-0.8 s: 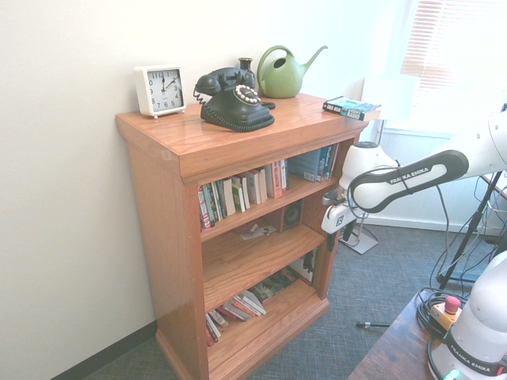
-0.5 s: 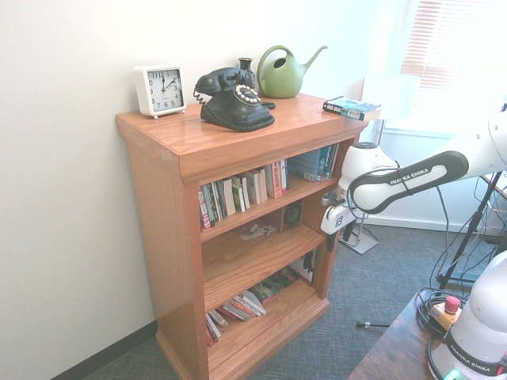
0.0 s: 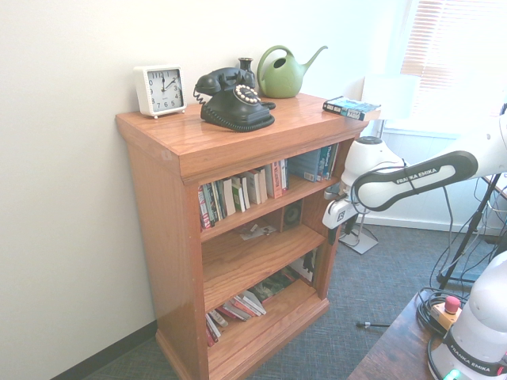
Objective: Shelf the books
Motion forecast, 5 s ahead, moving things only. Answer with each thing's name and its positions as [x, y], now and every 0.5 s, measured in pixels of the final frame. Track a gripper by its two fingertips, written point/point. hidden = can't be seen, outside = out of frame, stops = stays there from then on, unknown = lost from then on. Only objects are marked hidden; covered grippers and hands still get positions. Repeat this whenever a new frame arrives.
robot gripper: [331, 245]/[347, 234] [349, 210]/[366, 198] [370, 176]/[388, 165] [385, 153]/[402, 142] [385, 137]/[398, 123] [378, 132]/[386, 113] [368, 129]/[373, 108] [360, 123]/[364, 102] [357, 122]/[360, 104] [356, 119]/[358, 108] [360, 121]/[363, 112]

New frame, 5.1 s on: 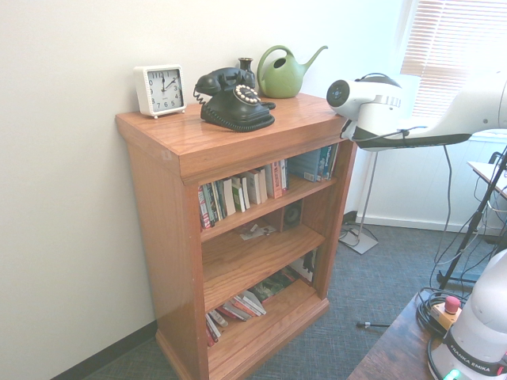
blue paperback book: hidden [367, 142] [361, 158] [353, 173] [340, 175] [322, 176] [308, 175] [300, 173] [296, 173] stops
robot gripper: [360, 121]/[364, 112] [368, 144]/[372, 136] [361, 165]/[367, 158] [352, 178]/[359, 171] [340, 180]/[346, 173] [323, 181]/[329, 174] [309, 180]/[315, 173] [299, 177]/[306, 171] [295, 176]/[301, 170] [293, 178]/[301, 170] [290, 179]/[304, 168]

